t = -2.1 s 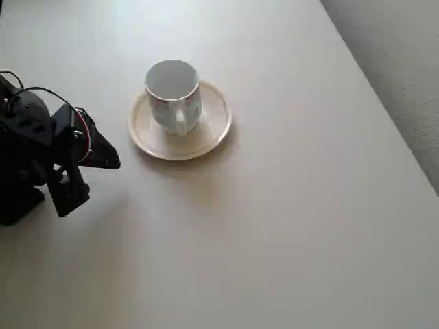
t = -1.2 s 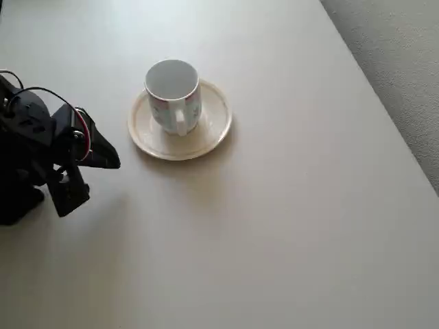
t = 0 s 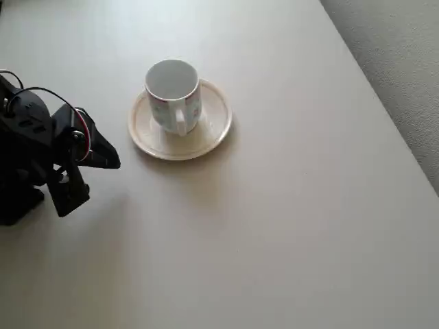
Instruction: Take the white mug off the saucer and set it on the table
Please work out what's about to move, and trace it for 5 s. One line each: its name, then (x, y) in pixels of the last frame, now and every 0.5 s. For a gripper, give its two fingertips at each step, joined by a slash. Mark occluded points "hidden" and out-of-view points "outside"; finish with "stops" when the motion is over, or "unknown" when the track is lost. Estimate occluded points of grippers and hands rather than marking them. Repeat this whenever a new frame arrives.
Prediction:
white patterned mug: (174, 97) (174, 97) (175, 96) (180, 95) (183, 94) (181, 93) (173, 91) (170, 92) (176, 85) (182, 111) (189, 146)
cream saucer: (180, 119) (180, 119) (180, 119) (185, 117) stops
black robot gripper: (119, 164)/(118, 167) (120, 131)/(109, 145) (139, 105)/(124, 121) (156, 93)/(142, 106) (166, 88)/(151, 102) (174, 93)/(159, 105) (167, 102)/(158, 111) (162, 100)/(154, 107) (164, 87)/(157, 94) (169, 113)/(162, 120) (176, 149)/(168, 156)

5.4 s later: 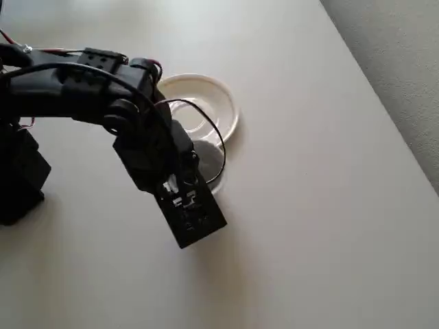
black robot gripper: (182, 178)/(174, 184) (187, 160)/(171, 171) (154, 94)/(144, 103) (133, 134)/(131, 138) (121, 151)/(120, 154) (124, 147)/(123, 151) stops

